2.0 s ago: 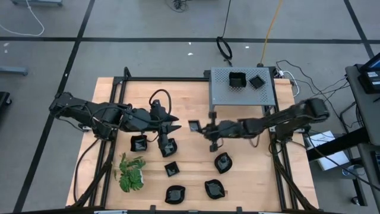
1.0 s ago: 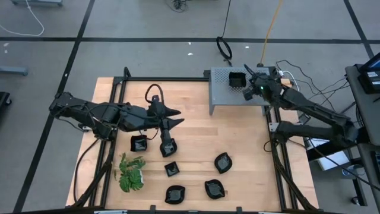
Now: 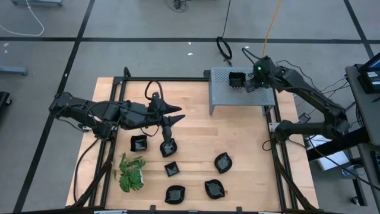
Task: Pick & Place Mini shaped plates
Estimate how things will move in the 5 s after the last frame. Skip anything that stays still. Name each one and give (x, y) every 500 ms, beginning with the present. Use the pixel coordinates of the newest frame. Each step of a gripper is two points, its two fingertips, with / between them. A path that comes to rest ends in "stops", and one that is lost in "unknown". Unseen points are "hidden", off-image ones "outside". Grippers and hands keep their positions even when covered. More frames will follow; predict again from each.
robot's right gripper: (255, 79)/(255, 79) (254, 80)/(254, 80) (255, 81)/(255, 81) (255, 81)/(255, 81) (254, 84)/(257, 81) (244, 95)/(246, 92) (231, 142)/(229, 138) (226, 158)/(224, 153) (219, 160)/(217, 155) (218, 157)/(217, 152) (226, 157)/(227, 153)

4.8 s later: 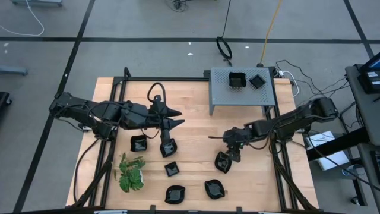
black leaf-shaped plate: (223, 162) (223, 164) (222, 166) (221, 167) (215, 155) (219, 113) (225, 94) (224, 90) (220, 90) stops
robot's left gripper: (183, 114)/(185, 120) (182, 114)/(184, 121) (181, 115)/(183, 122) (180, 115)/(182, 122) (179, 116)/(181, 123) (179, 100)/(182, 107) (179, 83)/(183, 89) (178, 79)/(182, 84) stops
robot's right gripper: (226, 153)/(227, 148) (226, 158)/(227, 153) (223, 162)/(226, 159) (222, 162)/(223, 161) (218, 153)/(218, 153) (223, 106)/(223, 106) (230, 83)/(230, 83) (226, 84)/(226, 84) (225, 82)/(226, 79) (224, 78)/(225, 74) (204, 86)/(205, 83)

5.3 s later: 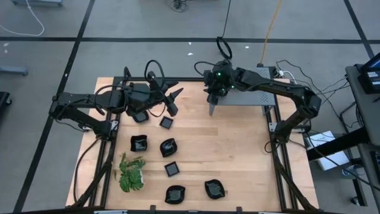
black leaf-shaped plate: (214, 189) (214, 189) (214, 189) (214, 189) (214, 189) (214, 189) (214, 189) (216, 190) (217, 167) (218, 131) (221, 97)
robot's left gripper: (179, 82)/(183, 87) (179, 82)/(183, 88) (179, 82)/(183, 88) (179, 87)/(183, 93) (181, 103)/(184, 110) (181, 115)/(183, 122) (181, 117)/(183, 124) (181, 117)/(182, 124) (181, 117)/(183, 124) (182, 108)/(185, 115) (182, 97)/(186, 103)
robot's right gripper: (203, 90)/(204, 87) (210, 96)/(211, 92) (217, 92)/(218, 88) (219, 126)/(219, 122) (215, 159)/(215, 155) (218, 179)/(217, 175) (214, 185)/(212, 180) (212, 185)/(211, 184) (216, 170)/(216, 170) (222, 104)/(222, 104) (229, 81)/(229, 81)

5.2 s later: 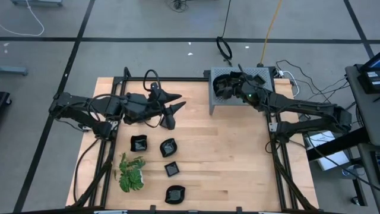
black leaf-shaped plate: (168, 147) (168, 147) (168, 147) (168, 147) (168, 147) (168, 147) (168, 147) (169, 148) (175, 150) (189, 147) (211, 139)
robot's left gripper: (182, 95)/(186, 101) (182, 95)/(186, 101) (182, 95)/(186, 101) (183, 94)/(186, 101) (179, 99)/(182, 105) (171, 121)/(174, 126) (161, 137)/(163, 142) (163, 141)/(164, 146) (173, 148)/(173, 148) (192, 134)/(192, 134) (210, 133)/(210, 133)
robot's right gripper: (228, 82)/(228, 82) (228, 82)/(228, 82) (228, 82)/(228, 82) (227, 82)/(229, 81) (228, 77)/(233, 74) (232, 74)/(236, 72) (232, 75)/(236, 72) (232, 75)/(236, 72) (232, 75)/(236, 73) stops

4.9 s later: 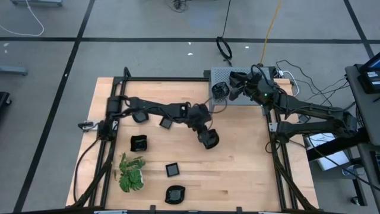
black leaf-shaped plate: (211, 139) (211, 137) (210, 138) (209, 138) (209, 138) (209, 137) (209, 136) (211, 133) (211, 133) (211, 130) (210, 128)
robot's left gripper: (208, 132)/(208, 132) (209, 130)/(209, 131) (205, 129)/(206, 131) (194, 122)/(196, 126) (180, 120)/(182, 124) (177, 132)/(178, 138) (176, 137)/(177, 143) (177, 133)/(178, 139) (178, 130)/(179, 136) stops
robot's right gripper: (230, 77)/(234, 74) (229, 78)/(233, 76) (225, 87)/(229, 83) (216, 117)/(218, 110) (215, 147)/(213, 140) (213, 144)/(210, 140) (212, 141)/(211, 141) (213, 136)/(213, 136) (213, 145)/(212, 142) (211, 145)/(209, 139) (207, 137)/(207, 132)

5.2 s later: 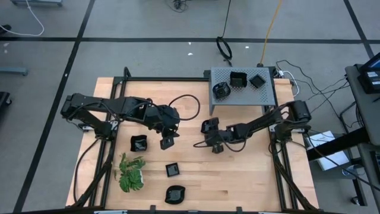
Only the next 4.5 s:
black leaf-shaped plate: (210, 127) (210, 126) (214, 115) (221, 96) (225, 88) (223, 89) stops
robot's left gripper: (178, 129)/(179, 135) (177, 129)/(179, 135) (178, 129)/(179, 135) (180, 116)/(182, 122) (186, 102)/(189, 107) (186, 97)/(190, 102) (186, 97)/(190, 102) (180, 101)/(183, 106) (165, 119)/(166, 125) (166, 123)/(166, 128)
robot's right gripper: (207, 136)/(206, 132) (207, 136)/(207, 136) (208, 130)/(208, 130) (223, 100)/(223, 100) (223, 94)/(223, 94) (222, 96)/(222, 95) (223, 96)/(223, 92) (219, 95)/(221, 90) (218, 90)/(220, 85) (218, 90)/(220, 85)

